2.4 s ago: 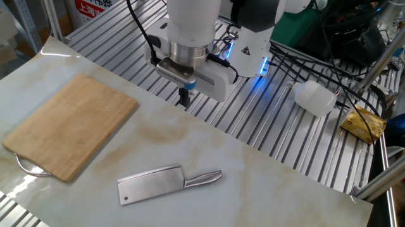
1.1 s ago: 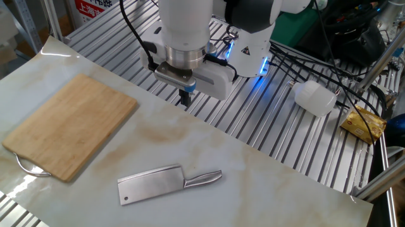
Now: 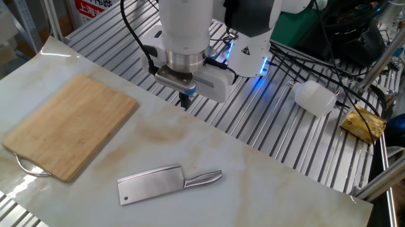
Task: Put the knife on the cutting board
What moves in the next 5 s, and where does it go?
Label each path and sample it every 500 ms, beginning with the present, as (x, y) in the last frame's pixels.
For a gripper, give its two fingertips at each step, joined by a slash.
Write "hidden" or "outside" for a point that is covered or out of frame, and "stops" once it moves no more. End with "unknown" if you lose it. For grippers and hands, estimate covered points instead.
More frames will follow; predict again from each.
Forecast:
gripper: (186, 107)/(186, 107) (183, 110)/(183, 110) (179, 119)/(179, 119) (178, 119)/(178, 119) (179, 119)/(179, 119) (180, 119)/(180, 119) (181, 121)/(181, 121) (193, 143)/(193, 143) (200, 159)/(200, 159) (200, 160)/(200, 160) (200, 165)/(200, 165)

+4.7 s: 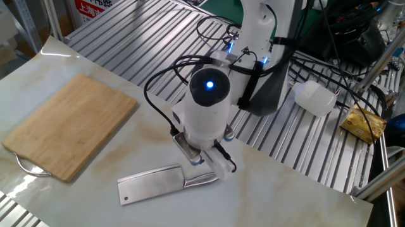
gripper: (200, 161)/(200, 161) (199, 167)/(199, 167) (195, 172)/(195, 172) (195, 176)/(195, 176) (192, 180)/(192, 180) (190, 183)/(190, 183) (190, 183)/(190, 183) (190, 183)/(190, 183) (190, 183)/(190, 183) (184, 169)/(195, 196) (186, 169)/(197, 195)

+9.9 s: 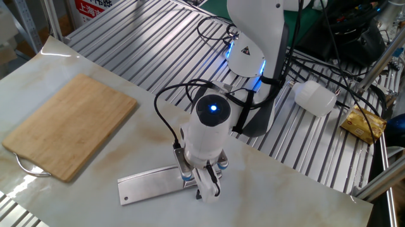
steel cleaver knife: (166, 184) (166, 184) (166, 184) (166, 184) (166, 184) (166, 183) (166, 183) (164, 184) (165, 183) (166, 175) (162, 163)
gripper: (189, 171)/(199, 196) (188, 170)/(198, 196) (188, 172)/(197, 197) (187, 171)/(196, 197) (187, 171)/(196, 197) (187, 171)/(196, 197) (187, 171)/(196, 197) (188, 180)/(191, 186) (188, 179)/(190, 185) (191, 170)/(193, 177) (189, 159)/(191, 166)

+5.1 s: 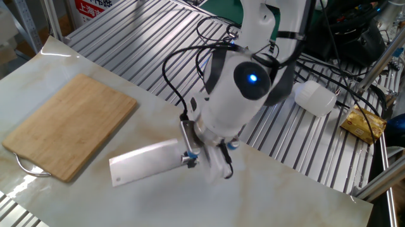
steel cleaver knife: (161, 160) (154, 156) (146, 152) (142, 150) (142, 150) (142, 151) (132, 146) (117, 137) (106, 130) (95, 125) (84, 120)
gripper: (189, 159)/(191, 166) (175, 151)/(177, 157) (165, 145)/(168, 151) (167, 145)/(170, 151) (168, 145)/(170, 151) (167, 145)/(170, 151) (159, 141)/(162, 146) (141, 128)/(144, 134) (127, 120)/(131, 125) (119, 114)/(122, 119) (106, 110)/(109, 115)

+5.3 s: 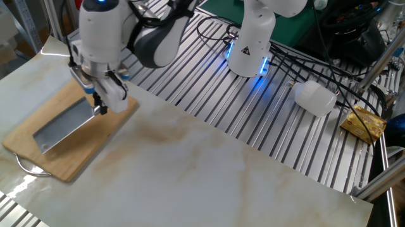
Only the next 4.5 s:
steel cleaver knife: (77, 117) (73, 117) (70, 117) (69, 119) (68, 120) (68, 120) (68, 120) (68, 124) stops
gripper: (100, 108)/(103, 112) (94, 107)/(98, 111) (92, 106)/(96, 110) (92, 110)/(96, 114) (90, 110)/(95, 114) (91, 111)/(95, 114) (91, 110)/(95, 114) (91, 110)/(95, 114) (91, 110)/(95, 114) (86, 104)/(104, 119)

